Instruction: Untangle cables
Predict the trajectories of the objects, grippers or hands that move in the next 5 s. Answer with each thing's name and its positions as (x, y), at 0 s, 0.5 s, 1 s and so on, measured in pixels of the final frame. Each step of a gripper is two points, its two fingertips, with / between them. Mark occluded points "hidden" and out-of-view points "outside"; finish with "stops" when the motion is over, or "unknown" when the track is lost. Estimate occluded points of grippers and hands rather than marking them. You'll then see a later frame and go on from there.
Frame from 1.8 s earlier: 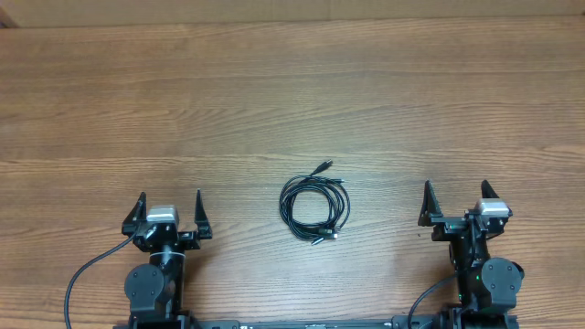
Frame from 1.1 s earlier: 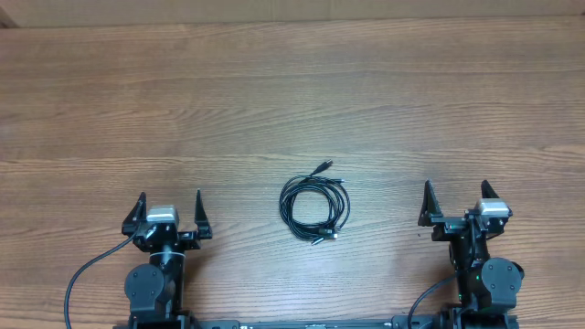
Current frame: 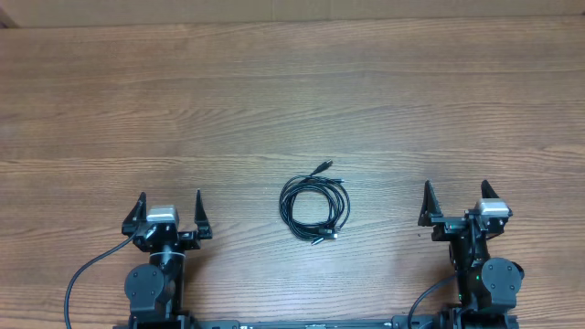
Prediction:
black cable bundle: (314, 206) (314, 206) (314, 206) (314, 206) (314, 206) (314, 206) (314, 206) (314, 206) (314, 206) (317, 179) (322, 146)
robot's left gripper: (147, 195)/(197, 192) (147, 195)/(197, 192) (147, 195)/(197, 192) (153, 198)/(200, 194) (162, 200)/(209, 198) (175, 209)/(220, 202) (197, 191)/(235, 182) (256, 167)/(298, 180) (274, 180)/(294, 188) (278, 187)/(304, 198) (288, 191)/(288, 191)
robot's right gripper: (430, 183)/(481, 182) (430, 183)/(481, 182) (430, 183)/(481, 182) (431, 187)/(477, 192) (434, 187)/(482, 195) (419, 176)/(464, 185) (407, 175)/(449, 181) (395, 179)/(437, 182) (395, 177)/(437, 180) stops

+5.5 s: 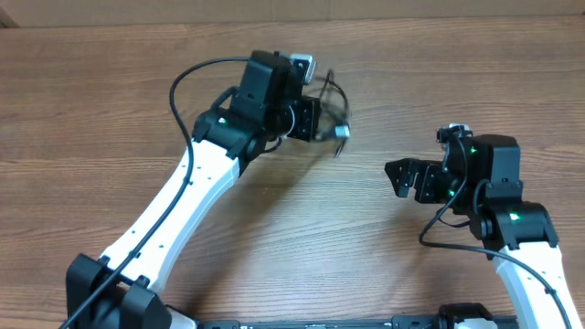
black cable bundle: (327, 113) (333, 125) (323, 128) (320, 134) (319, 145) (325, 154) (339, 155) (336, 153) (338, 161) (340, 170) (342, 179)
robot's left gripper: (319, 112)/(319, 112) (345, 132)/(345, 132) (257, 143)/(267, 144) (269, 105)/(309, 110) (326, 142)/(348, 154) (329, 155)/(330, 155) (337, 130)/(338, 130) (356, 136)/(356, 136) (333, 157)/(333, 157) (342, 151)/(342, 151) (348, 156)/(348, 156)
robot's right gripper: (389, 167)/(428, 169) (379, 158)/(415, 159) (386, 159)/(425, 163) (388, 160)/(427, 165) (388, 160)/(427, 165) (385, 148)/(423, 151) (365, 155)/(395, 157) (365, 131)/(394, 130) (381, 116)/(407, 135) (370, 149)/(394, 177) (365, 149)/(377, 173)

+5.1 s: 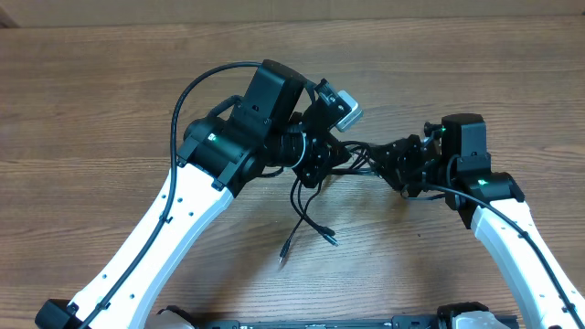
black cable bundle: (343, 181) (338, 181) (339, 185) (353, 196) (359, 209) (364, 223) (364, 224) (364, 224) (364, 224) (364, 225) (362, 230)
robot's left gripper: (348, 157)/(348, 157) (323, 162)/(344, 182) (295, 119)/(325, 134) (290, 111)/(320, 119) (326, 129)/(353, 139) (364, 151)/(389, 166) (368, 170)/(390, 186) (375, 193)/(388, 204) (371, 189)/(384, 200) (376, 193)/(388, 203) (381, 200)/(381, 201)
robot's right gripper: (368, 154)/(373, 164) (371, 125)/(371, 125) (360, 135)/(360, 135) (412, 173)/(416, 176) (429, 195)/(437, 201) (422, 191)/(445, 207) (451, 181)/(473, 208) (449, 180)/(470, 208) stops

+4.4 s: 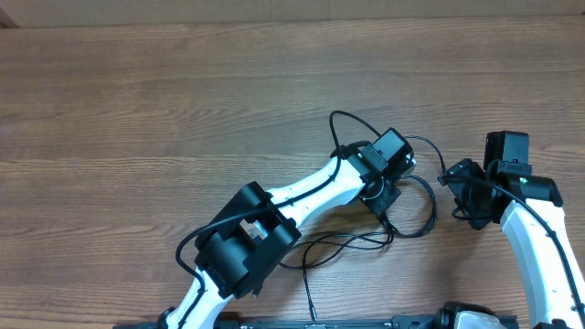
black cable bundle: (364, 224) (362, 229) (363, 229) (363, 227) (362, 219) (360, 214) (366, 218) (368, 208) (370, 198) (373, 188) (373, 188)
robot's left gripper: (375, 192)/(387, 203) (377, 198)/(383, 203) (374, 186)/(374, 187) (387, 178)/(387, 178) (374, 177)/(374, 177) (377, 169)/(377, 169) (378, 174)/(378, 174) (317, 144)/(318, 145) (293, 138)/(293, 138) (285, 112)/(324, 120) (342, 135)/(377, 159)
robot's right gripper: (446, 180)/(467, 208) (446, 180)/(467, 208) (432, 179)/(454, 205) (422, 170)/(439, 183) (432, 180)/(439, 185) (405, 172)/(428, 188) (431, 185)/(432, 185) (453, 189)/(453, 189) (455, 187)/(455, 187) (425, 169)/(425, 169) (426, 161)/(426, 161)

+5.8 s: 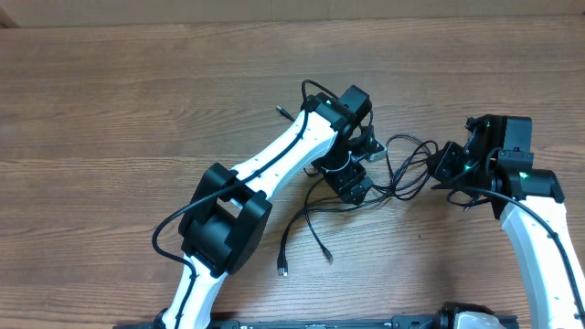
black cable bundle: (373, 188) (373, 187) (382, 174) (390, 179) (391, 181) (391, 181) (387, 182) (382, 184) (374, 179) (363, 170) (355, 165)
robot's left gripper: (339, 180)/(360, 203) (323, 178)/(323, 179) (260, 117)/(261, 117) (210, 97)/(210, 97) (255, 103)/(286, 106) (356, 136)/(387, 164) (377, 166)/(395, 202) (363, 199)/(364, 199) (327, 157)/(327, 157) (329, 169)/(330, 169) (336, 167)/(336, 167)
robot's right gripper: (431, 162)/(431, 162) (448, 171)/(448, 171) (464, 175)/(464, 175) (456, 153)/(468, 162) (449, 160)/(485, 190) (480, 176)/(510, 216) (493, 185)/(516, 228) (493, 185)/(516, 228) (453, 155)/(483, 185) (411, 139)/(448, 154) (399, 131)/(428, 150)

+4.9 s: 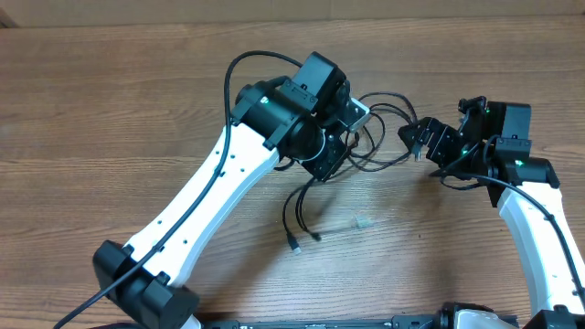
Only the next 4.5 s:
black cable bundle: (355, 163) (358, 176) (357, 181) stops
robot's left gripper: (334, 164)/(334, 164) (352, 173)/(352, 173) stops
robot's right gripper: (402, 132)/(433, 150) (374, 140)/(401, 158) (371, 121)/(383, 150) (371, 130)/(373, 136) (383, 143)/(383, 143) (379, 130)/(384, 146) (374, 135)/(377, 144) (373, 141)/(374, 143) (377, 143)/(378, 146) (379, 143)/(380, 145)

